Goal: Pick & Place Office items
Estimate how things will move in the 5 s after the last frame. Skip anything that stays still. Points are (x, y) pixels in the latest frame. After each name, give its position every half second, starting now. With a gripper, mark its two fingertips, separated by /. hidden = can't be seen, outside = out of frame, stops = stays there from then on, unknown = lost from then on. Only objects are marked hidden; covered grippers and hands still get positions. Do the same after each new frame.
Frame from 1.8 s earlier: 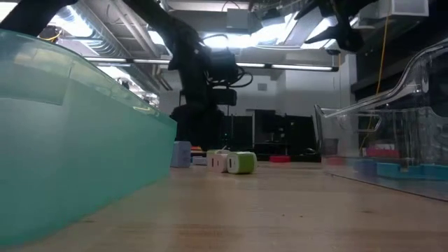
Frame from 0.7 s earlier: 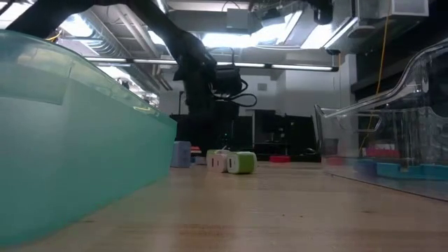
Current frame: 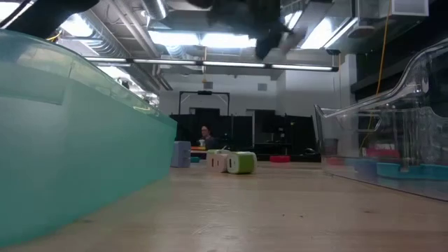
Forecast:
white digital timer: (293, 39) (336, 25) (386, 52) (386, 119) (444, 178) stops
robot's left gripper: (298, 40)/(299, 29) (349, 25)/(351, 11) (389, 61)/(392, 44) (389, 81)/(396, 52) (337, 43)/(344, 23) (250, 14)/(257, 6) (208, 56)/(215, 54) (189, 114)/(195, 113) (183, 136)/(188, 134) (180, 142)/(183, 141) (182, 160)/(185, 160)

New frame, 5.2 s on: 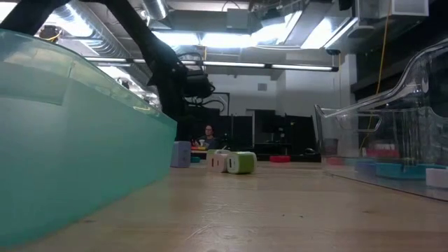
white digital timer: (444, 178) (444, 178) (444, 178) (444, 178) (444, 178) (445, 178) (440, 174) (410, 161) (415, 160) hidden hidden
teal digital timer: (193, 160) (202, 153) (241, 108) (292, 50) (328, 38) (403, 75) (400, 118) (378, 137) (371, 140) (400, 155) (428, 172)
teal digital timer: (413, 171) (413, 171) (413, 171) (413, 171) (413, 171) (413, 171) (412, 165) (401, 143) (379, 144) (402, 158) (424, 172)
blue digital timer: (371, 167) (371, 167) (371, 167) (371, 167) (371, 167) (371, 167) (371, 158) (359, 126) (354, 133) (373, 149) (389, 167)
clear plastic bin: (399, 133) (399, 133) (399, 133) (399, 133) (399, 133) (400, 133) (399, 131) (386, 120) (376, 114) (382, 127) (385, 140)
robot's left gripper: (182, 164)/(187, 165) (184, 165)/(188, 166) (257, 106)/(261, 98) (297, 41)/(297, 29) (338, 40)/(339, 27) (407, 83)/(411, 68) (410, 110)/(423, 88) (379, 34)/(385, 15) (371, 49)/(377, 30) (377, 95)/(381, 83) (373, 108)/(378, 94)

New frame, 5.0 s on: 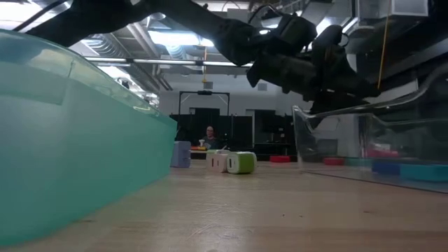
white digital timer: hidden (410, 92) (307, 173) stops
teal digital timer: (428, 172) (371, 126) (326, 165) stops
teal digital timer: (424, 172) (382, 126) (328, 169) stops
blue digital timer: (389, 167) (364, 148) (345, 167) stops
clear plastic bin: (385, 140) (361, 87) (318, 125) stops
robot's left gripper: (373, 108)/(378, 94) (353, 131)/(359, 119) (364, 106)/(368, 96) (379, 72)/(384, 61) (310, 87)/(313, 82) (249, 109)/(256, 107) (252, 128)/(262, 125) (259, 136)/(272, 133) (276, 121)/(288, 114) (277, 52)/(286, 40) (257, 27)/(265, 14)
robot's right gripper: outside outside outside outside outside outside outside outside outside/(401, 5) outside/(343, 9) outside/(318, 23)

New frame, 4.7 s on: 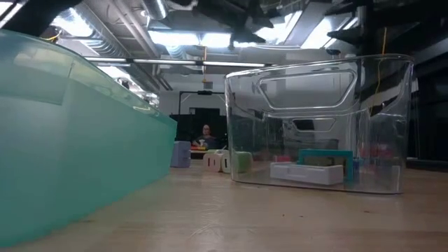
robot's left gripper: (265, 39)/(274, 27) (257, 28)/(265, 15) (257, 32)/(266, 20) (258, 32)/(266, 20) (258, 31)/(266, 19) (257, 32)/(265, 20) (255, 36)/(263, 25) (256, 34)/(262, 21) (247, 39)/(252, 27) (234, 45)/(238, 34) (237, 41)/(240, 29)
robot's right gripper: (323, 15)/(326, 35) (314, 16)/(318, 37) (320, 61)/(334, 64) (351, 46)/(369, 41) (352, 49)/(367, 44) (298, 78)/(304, 74) (312, 112)/(311, 109) (297, 113)/(311, 115) (305, 143)/(329, 144) (307, 145)/(328, 148) (320, 148)/(341, 149)

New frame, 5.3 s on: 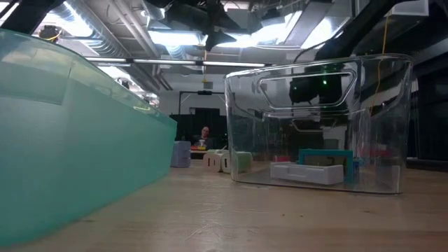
teal digital timer: (326, 165) (326, 165) (326, 165) (326, 165) (326, 165) (326, 165) (326, 165) (330, 168) (339, 176) stops
teal digital timer: (328, 169) (328, 169) (328, 169) (328, 169) (328, 169) (328, 169) (328, 169) (325, 168) (318, 167) stops
red digital timer: hidden hidden hidden hidden hidden (285, 116) (287, 83) (306, 105) (302, 164) stops
robot's left gripper: (237, 41)/(240, 29) (237, 42)/(240, 30) (237, 43)/(240, 31) (237, 43)/(239, 31) (234, 44)/(237, 32) (228, 47)/(231, 37) stops
robot's right gripper: (324, 156)/(346, 157) (321, 161)/(343, 164) (323, 168)/(342, 170) (323, 169)/(335, 170) (295, 152)/(307, 155) (270, 114)/(282, 120) (268, 61)/(282, 73) (292, 81)/(323, 99) (258, 46)/(276, 65) (298, 103)/(316, 110) (308, 139)/(323, 145)

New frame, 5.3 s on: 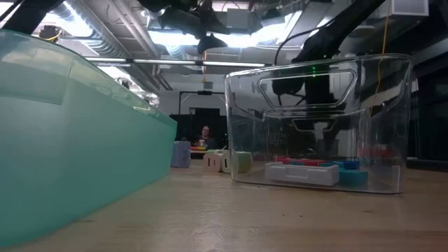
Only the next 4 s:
robot's left gripper: (229, 45)/(231, 34) (229, 45)/(232, 33) (229, 45)/(232, 34) (229, 46)/(231, 34) (225, 48)/(228, 37) (225, 49)/(228, 38) stops
robot's right gripper: (311, 148)/(328, 152) (328, 156)/(347, 159) (332, 165)/(350, 170) (339, 165)/(355, 170) (349, 166)/(367, 168) (358, 162)/(379, 162) (360, 161)/(381, 159) (356, 164)/(381, 161) (321, 136)/(342, 136)

